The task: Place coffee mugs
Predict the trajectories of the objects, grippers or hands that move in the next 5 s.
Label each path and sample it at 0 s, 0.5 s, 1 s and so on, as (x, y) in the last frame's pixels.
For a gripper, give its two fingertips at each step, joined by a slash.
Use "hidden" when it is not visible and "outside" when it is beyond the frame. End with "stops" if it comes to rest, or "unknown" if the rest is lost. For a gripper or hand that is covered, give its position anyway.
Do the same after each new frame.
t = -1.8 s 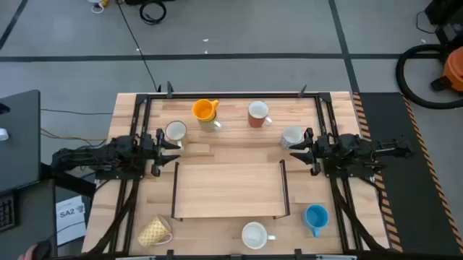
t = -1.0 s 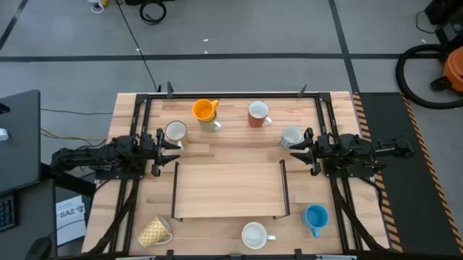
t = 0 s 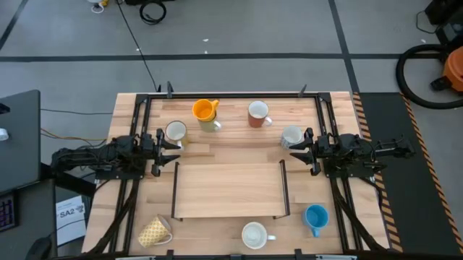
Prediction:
robot's left gripper: (181, 148)/(181, 156) (181, 148)/(181, 156) (181, 148)/(181, 156) (181, 141)/(181, 156) (178, 135)/(177, 147) (170, 116)/(174, 124) (161, 117)/(172, 119) (162, 123)/(174, 124) (164, 129)/(175, 130) (166, 130)/(173, 131) (169, 130)/(170, 130)

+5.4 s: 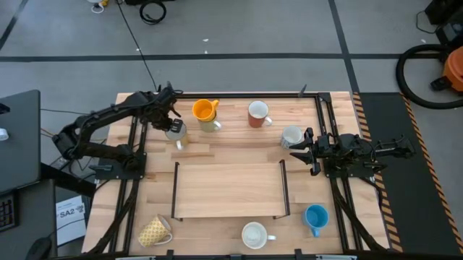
pale yellow mug with white handle: (177, 133) (173, 124) (174, 128) (184, 151) (190, 165) (189, 167) (189, 169) stops
robot's left gripper: (169, 129)/(170, 129) (163, 116)/(164, 116) (168, 112)/(169, 112) (178, 138)/(179, 140) (189, 152)/(189, 154) (191, 150)/(191, 152) (190, 155)/(190, 157) stops

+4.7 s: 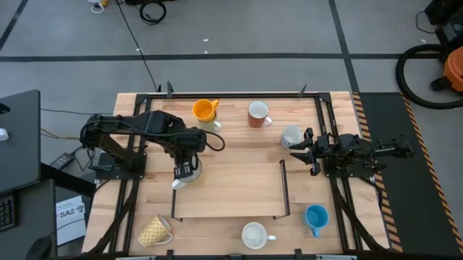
robot's left gripper: (189, 157)/(189, 159) (189, 158)/(189, 159) (189, 157)/(190, 160) (189, 157)/(189, 161) (189, 154)/(190, 161) (182, 148)/(183, 156) (168, 107)/(172, 113) (173, 90)/(178, 95) (189, 94)/(193, 99) (195, 95)/(198, 101) (198, 98)/(201, 104)

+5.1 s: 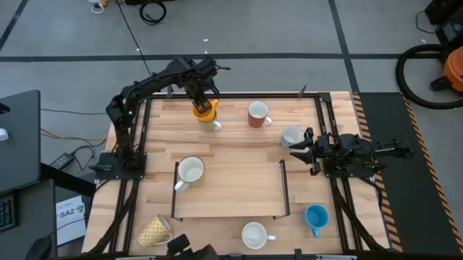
orange mug: (205, 111) (205, 111) (203, 108) (209, 122) (216, 134) (226, 144) (230, 161) (228, 169) stops
robot's left gripper: (198, 99)/(201, 104) (199, 101)/(200, 103) (197, 99)/(198, 100) (201, 106)/(202, 107) (212, 124)/(212, 125) (223, 134)/(222, 135) (228, 150)/(228, 151) (227, 156)/(226, 157) (221, 157)/(221, 158) stops

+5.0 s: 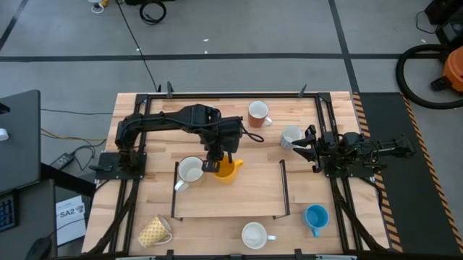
robot's left gripper: (222, 156)/(221, 161) (223, 152)/(222, 160) (217, 153)/(219, 160) (217, 156)/(219, 161) (218, 156)/(218, 157) (222, 156)/(221, 158) (222, 158)/(221, 160) (224, 161)/(220, 166) (227, 159)/(222, 167) (227, 157)/(222, 165) (207, 132)/(204, 142)

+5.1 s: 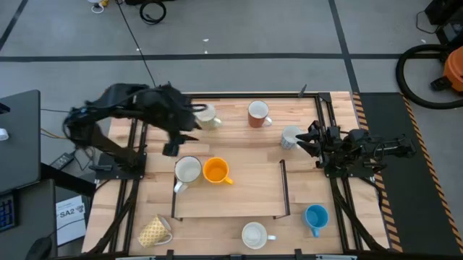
blue and white patterned mug: (292, 138) (292, 138) (292, 138) (292, 138) (292, 138) (291, 138) (290, 140) (289, 141) (290, 139) (284, 131) (275, 127)
robot's left gripper: (201, 130)/(198, 140) (178, 132)/(177, 142) (171, 136)/(171, 145) stops
robot's right gripper: (297, 142)/(296, 136) (291, 130)/(292, 124) (285, 118)/(288, 113) (292, 122)/(294, 117) (290, 126)/(292, 121) (289, 130)/(291, 125) (289, 133)/(290, 128) (289, 132)/(290, 131) (293, 134)/(293, 133) (286, 117)/(287, 117) (271, 124)/(272, 123)

